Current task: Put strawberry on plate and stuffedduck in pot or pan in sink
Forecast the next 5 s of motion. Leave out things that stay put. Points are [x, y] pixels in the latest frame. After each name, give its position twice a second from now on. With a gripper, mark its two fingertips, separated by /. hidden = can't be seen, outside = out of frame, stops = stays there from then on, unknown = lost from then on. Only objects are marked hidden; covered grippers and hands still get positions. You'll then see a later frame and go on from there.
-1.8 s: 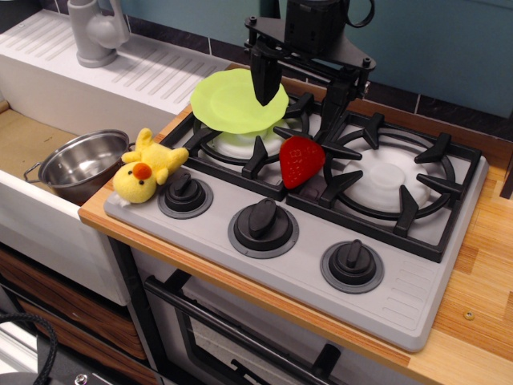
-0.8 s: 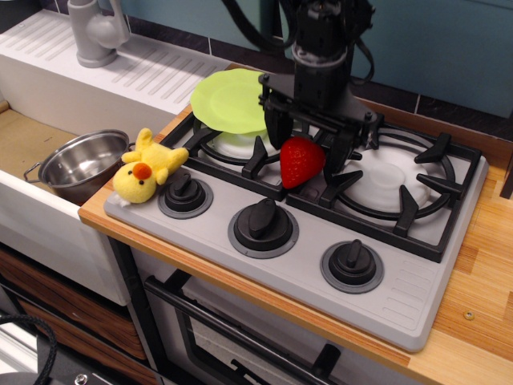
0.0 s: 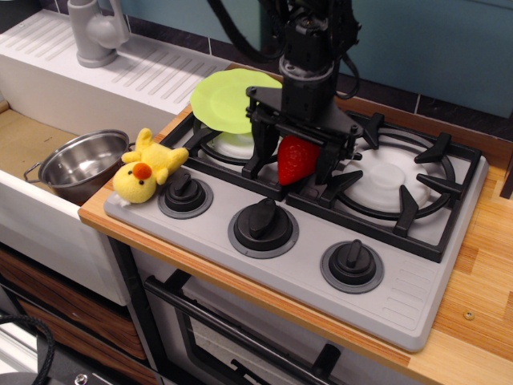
red toy strawberry: [297, 158] [294, 157] [297, 144] [292, 98] [270, 81] [244, 75] [239, 84] [246, 98] [250, 103] [252, 105] [254, 106]
black robot gripper: [262, 164]/[320, 184] [263, 167]/[316, 186] [267, 154]/[318, 174] [265, 107]/[312, 128] [245, 89]/[289, 110] [223, 82]/[262, 104] [217, 94]/[260, 116] [213, 103]/[260, 126] [210, 89]/[258, 113] [208, 71]/[257, 95] [193, 60]/[243, 84]

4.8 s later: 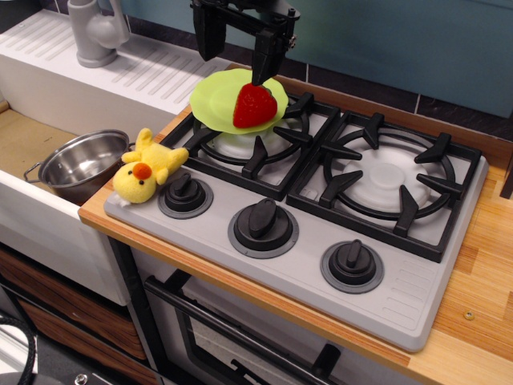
yellow stuffed duck: [147, 168] [147, 168] [147, 168] [147, 168] [147, 168] [147, 168] [148, 168] [149, 170] [147, 171] [151, 167] [134, 126]
black robot gripper: [207, 60]/[256, 85] [172, 59]/[222, 83] [136, 59]/[187, 80] [124, 79]/[173, 103] [126, 113]/[176, 137] [122, 132]/[172, 154] [123, 148]/[172, 168] [123, 157]/[172, 176] [123, 164]/[172, 180] [134, 159]/[171, 176] [119, 115]/[157, 136]

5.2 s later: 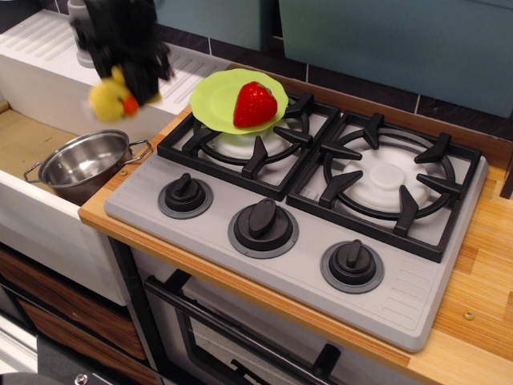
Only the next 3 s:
yellow stuffed duck: [119, 94] [108, 95] [93, 124] [77, 153] [73, 160] [72, 162] [71, 164]
black robot gripper: [105, 82]/[143, 104] [94, 84]/[130, 106] [77, 113]/[113, 134] [60, 143]/[96, 161] [54, 125]/[95, 143] [51, 96]/[97, 114] [49, 66]/[99, 86]

